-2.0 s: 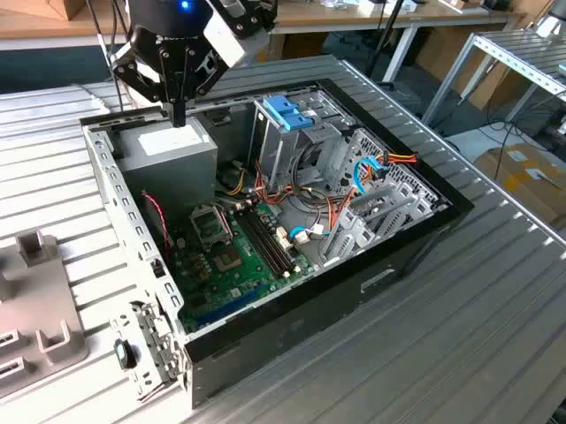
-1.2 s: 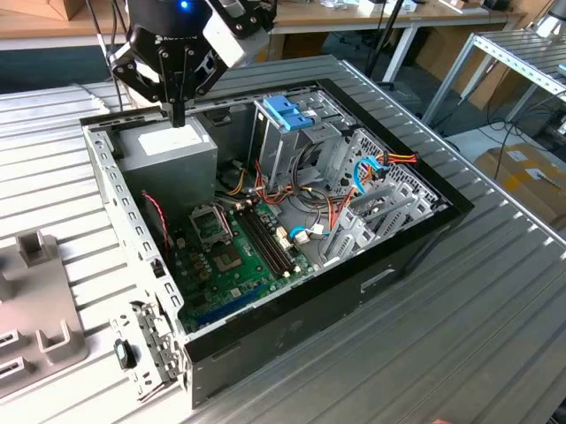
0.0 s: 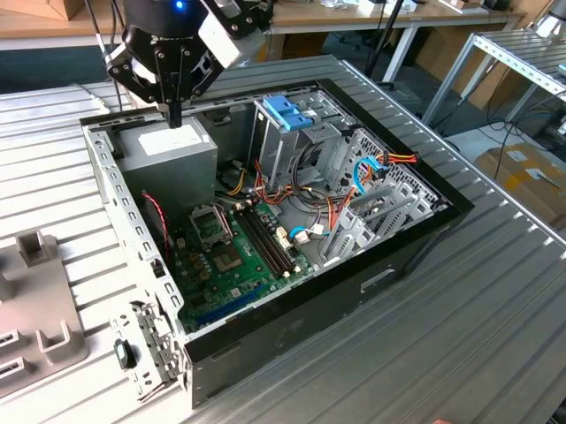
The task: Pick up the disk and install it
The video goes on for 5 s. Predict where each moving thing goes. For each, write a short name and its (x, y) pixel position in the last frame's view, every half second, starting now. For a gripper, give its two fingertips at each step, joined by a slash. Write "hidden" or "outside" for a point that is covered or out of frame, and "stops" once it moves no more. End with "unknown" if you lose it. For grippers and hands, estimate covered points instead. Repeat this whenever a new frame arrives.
gripper: (178, 127)/(178, 127) (176, 127)/(175, 127) (174, 128)/(173, 128) (171, 128)/(170, 128) (167, 129)/(167, 129) (164, 130)/(163, 130) (159, 131)/(159, 131) (153, 132)/(153, 132) (148, 133)/(147, 133) (141, 135)/(140, 135) (136, 136)/(135, 136)

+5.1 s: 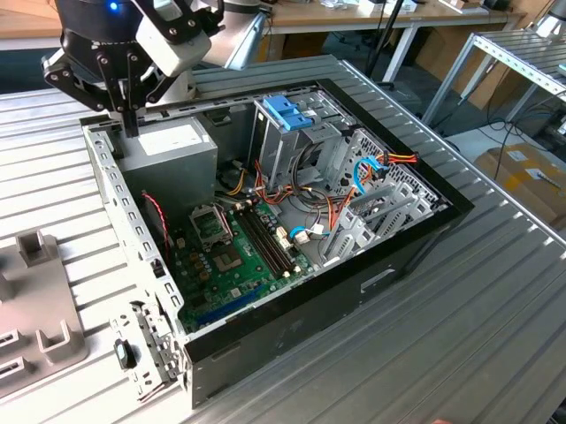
gripper: (136, 136)/(135, 136) (134, 136)/(133, 136) (132, 137)/(131, 137) (129, 137)/(129, 137) (127, 138)/(126, 138) (123, 138)/(123, 139) (120, 139)/(120, 139) (117, 140)/(116, 140) (114, 140)/(114, 141) (111, 141)/(110, 141) (104, 143)/(104, 143)

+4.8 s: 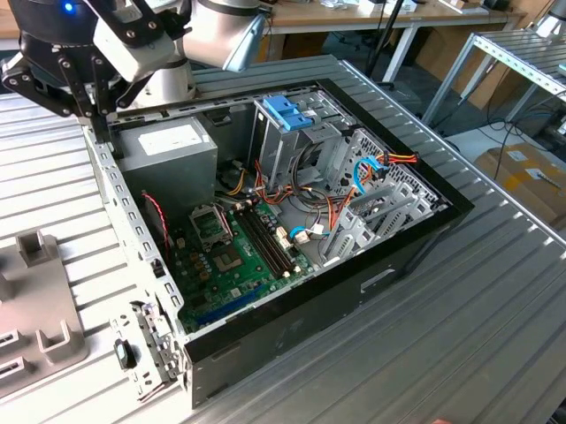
gripper: (107, 142)/(107, 142) (101, 143)/(100, 143) (95, 145)/(95, 145) (87, 146)/(86, 146) (80, 148)/(79, 148) (69, 150)/(69, 150) (60, 152)/(60, 152) (53, 154)/(53, 154) (51, 154)/(50, 154) stops

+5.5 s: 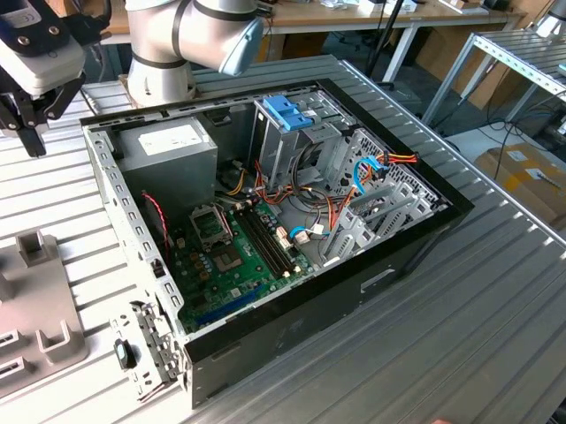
gripper: (42, 156)/(41, 156) (34, 158)/(33, 158) (26, 159)/(26, 160) (20, 161)/(19, 161) (15, 162)/(14, 162) (14, 162)/(14, 162) (14, 162)/(14, 162) (13, 159)/(13, 159) (12, 154)/(11, 154) (10, 150)/(9, 150) (9, 147)/(8, 147)

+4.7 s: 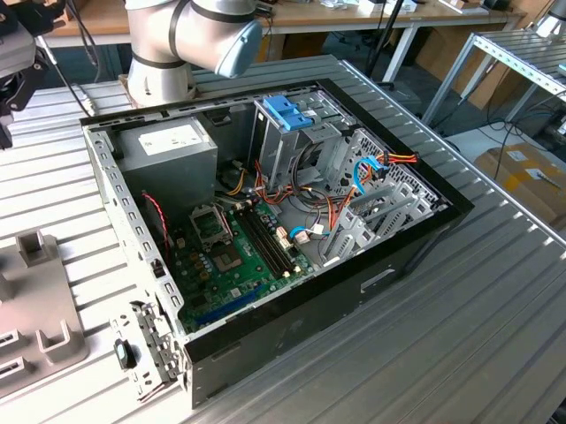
gripper: (9, 148)/(9, 148) (8, 146)/(7, 146) (7, 144)/(6, 144) (6, 142)/(5, 142) (4, 140)/(4, 141) (3, 139)/(2, 139) (1, 137)/(1, 137) outside outside stops

